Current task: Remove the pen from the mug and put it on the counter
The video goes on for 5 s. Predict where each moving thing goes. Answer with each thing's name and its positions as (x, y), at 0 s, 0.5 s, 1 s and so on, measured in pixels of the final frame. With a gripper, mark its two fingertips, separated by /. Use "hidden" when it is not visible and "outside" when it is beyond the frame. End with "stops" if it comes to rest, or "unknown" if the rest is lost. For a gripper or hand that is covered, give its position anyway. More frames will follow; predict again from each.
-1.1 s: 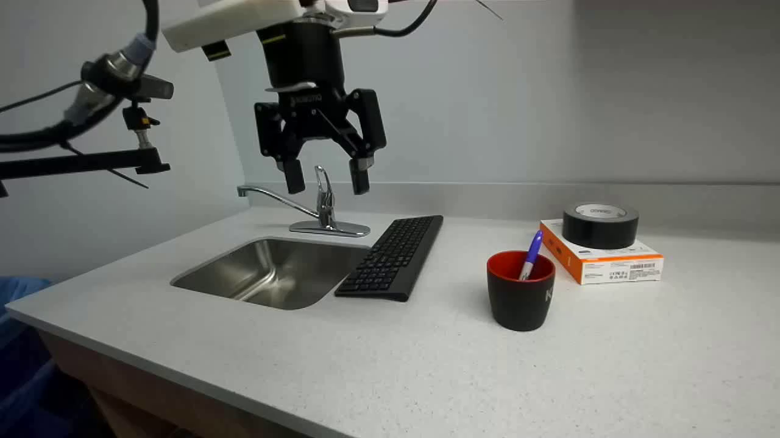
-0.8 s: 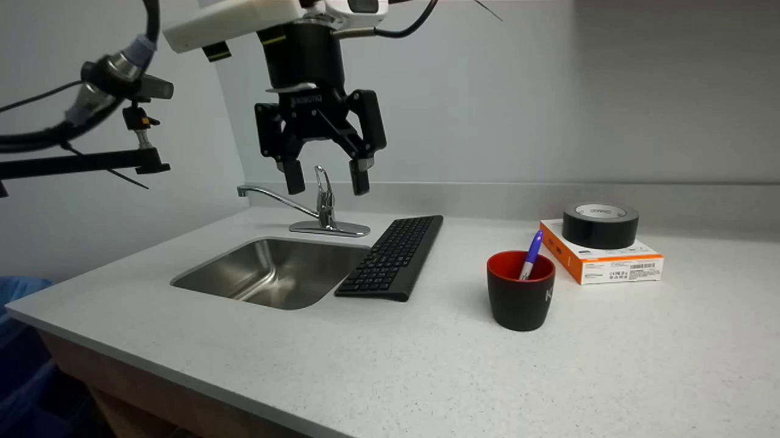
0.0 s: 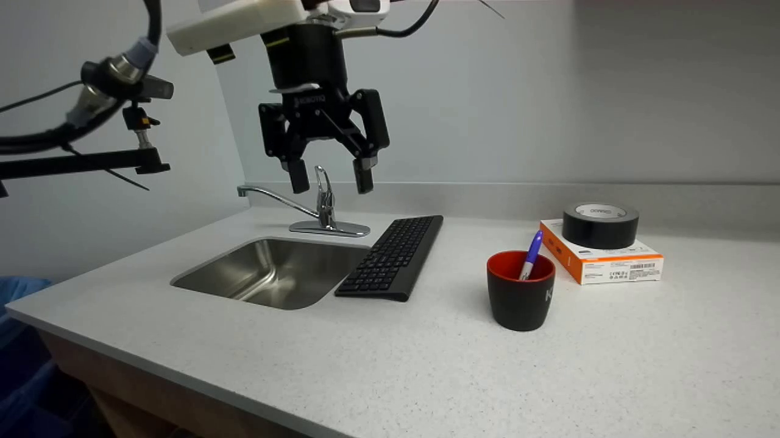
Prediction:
gripper: (366, 190)/(305, 191) (432, 193)/(375, 190) (513, 207)/(450, 193) (510, 207)/(448, 193) (521, 202)/(461, 190) (543, 214)/(485, 205) (568, 237)/(508, 226) (578, 242)/(519, 232) (577, 243)/(522, 233) (570, 245)/(522, 235) (556, 250)/(539, 246)

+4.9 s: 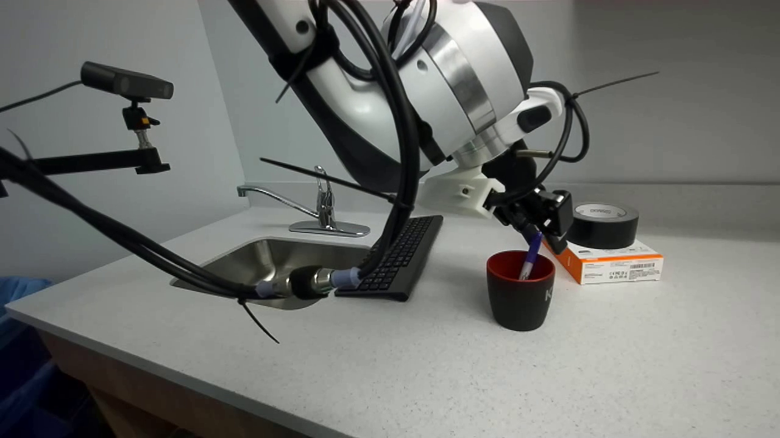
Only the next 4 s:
blue-capped marker pen: (525, 271) (524, 270) (491, 233) (472, 235) (463, 263) (455, 291) (460, 302) (469, 309) (474, 313)
gripper: (560, 249)/(535, 243) (552, 246)/(544, 244) (533, 198)/(525, 197) (458, 192)/(452, 190) (465, 213)/(459, 212) (479, 270)/(472, 268) (498, 263)/(471, 257) (511, 248)/(466, 241) (512, 239)/(467, 232)

